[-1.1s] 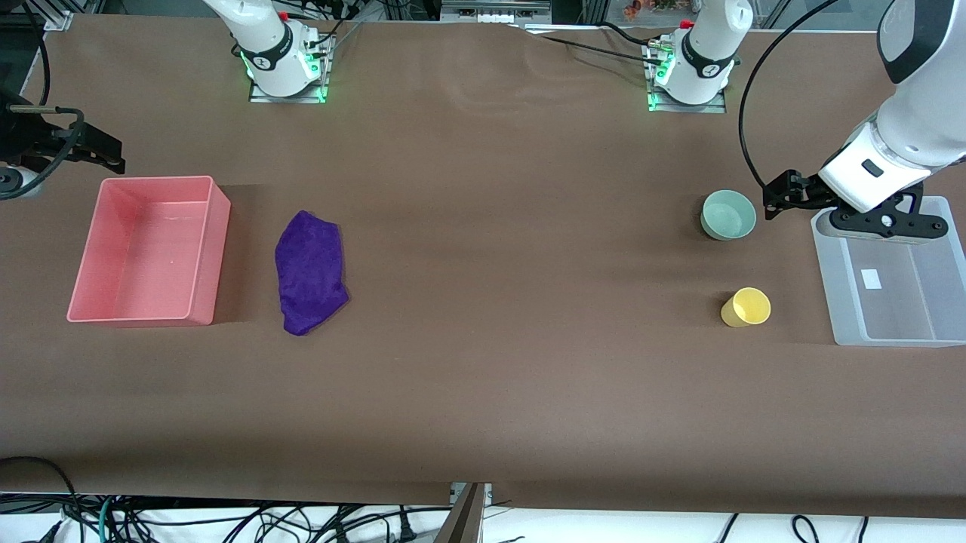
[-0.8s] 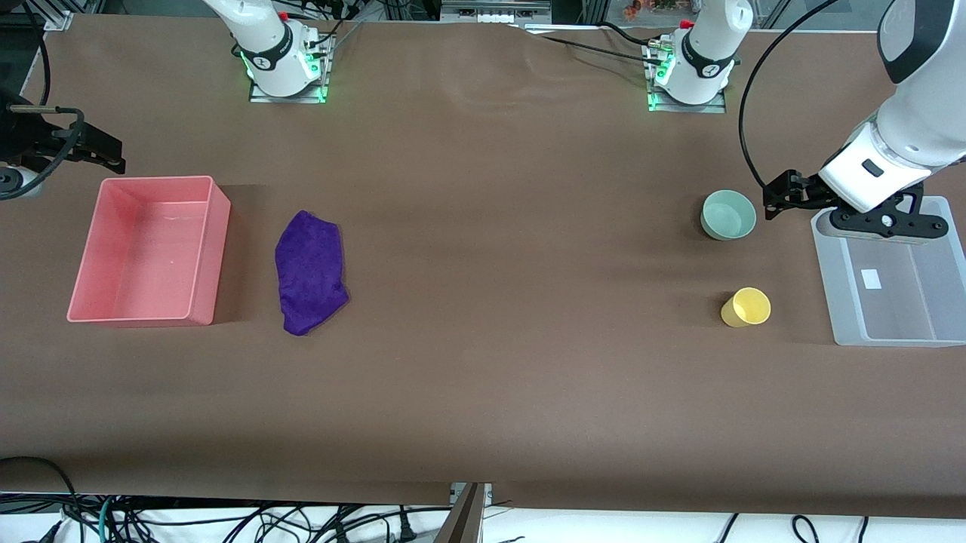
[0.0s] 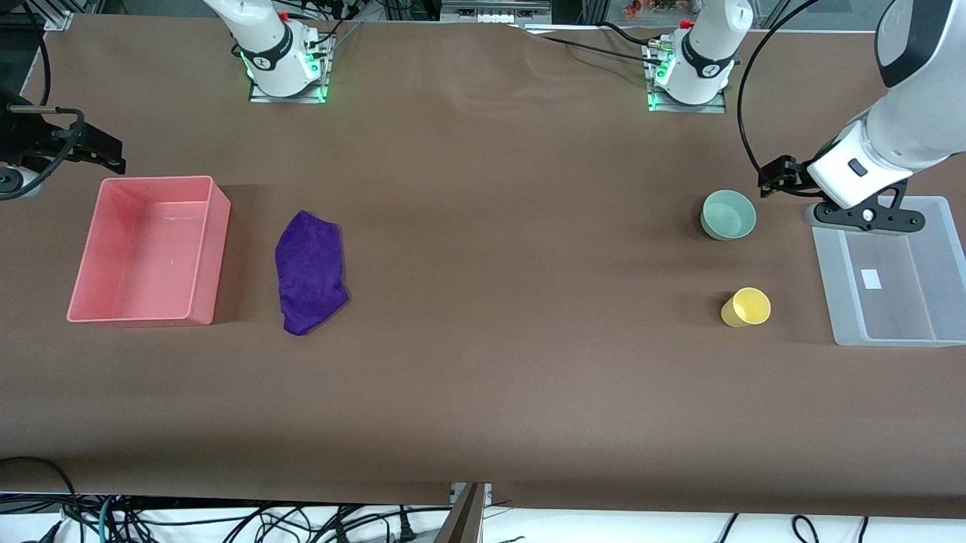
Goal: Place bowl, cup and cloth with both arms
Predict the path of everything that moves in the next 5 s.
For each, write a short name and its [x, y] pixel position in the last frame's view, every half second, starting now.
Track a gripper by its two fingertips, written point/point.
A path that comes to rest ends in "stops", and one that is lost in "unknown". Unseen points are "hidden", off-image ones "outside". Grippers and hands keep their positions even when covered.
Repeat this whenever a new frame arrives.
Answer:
green bowl: [727, 216] [727, 216] [727, 216] [727, 216] [729, 218] [776, 223] [873, 234] [889, 248] [882, 263] [878, 271] [878, 271]
purple cloth: [309, 271] [309, 271] [309, 271] [309, 271] [309, 271] [309, 271] [307, 274] [244, 263] [166, 249] [131, 245] [165, 259]
robot's left gripper: [765, 192]/[822, 199] [769, 207]/[820, 216] [742, 209]/[782, 225] [733, 223]/[761, 242] [739, 236]/[744, 239] [784, 243]/[785, 244] [902, 254]/[903, 255] [901, 279]/[902, 280] [897, 280]/[915, 289] [893, 277]/[938, 298] [775, 286]/[816, 296]
robot's right gripper: [52, 169]/[120, 167] [71, 184]/[136, 182] [145, 238]/[200, 230] [222, 287]/[268, 278] [266, 296]/[305, 286] [281, 291]/[314, 282] [300, 287]/[306, 285] [245, 262]/[248, 261] [111, 234]/[114, 232] [97, 229]/[101, 227] [106, 239]/[120, 231]

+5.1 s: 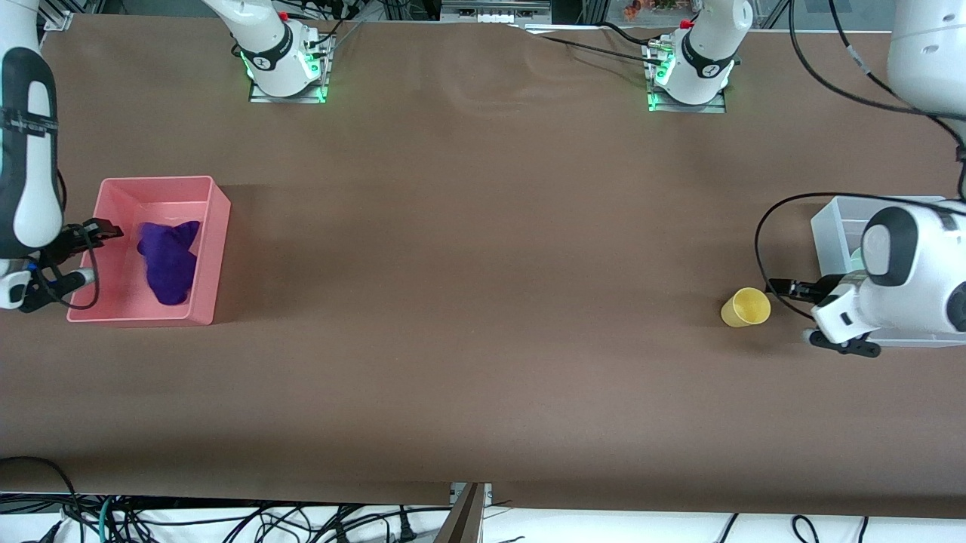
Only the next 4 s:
yellow cup: [746, 308] [746, 307] [752, 300] [799, 291] [846, 282] [885, 274] [877, 271] stops
robot's left gripper: [768, 288]/[808, 296] [751, 298]/[771, 301] [769, 300]/[770, 300] [911, 255]/[913, 256] [938, 271]/[939, 272] [900, 278]/[917, 284] [893, 269]/[945, 291] [847, 249]/[907, 271] [818, 227]/[883, 237]
robot's right gripper: [100, 242]/[119, 232] [83, 222]/[133, 207] [21, 169]/[89, 154] [28, 169]/[97, 161] [60, 179]/[124, 170] stops

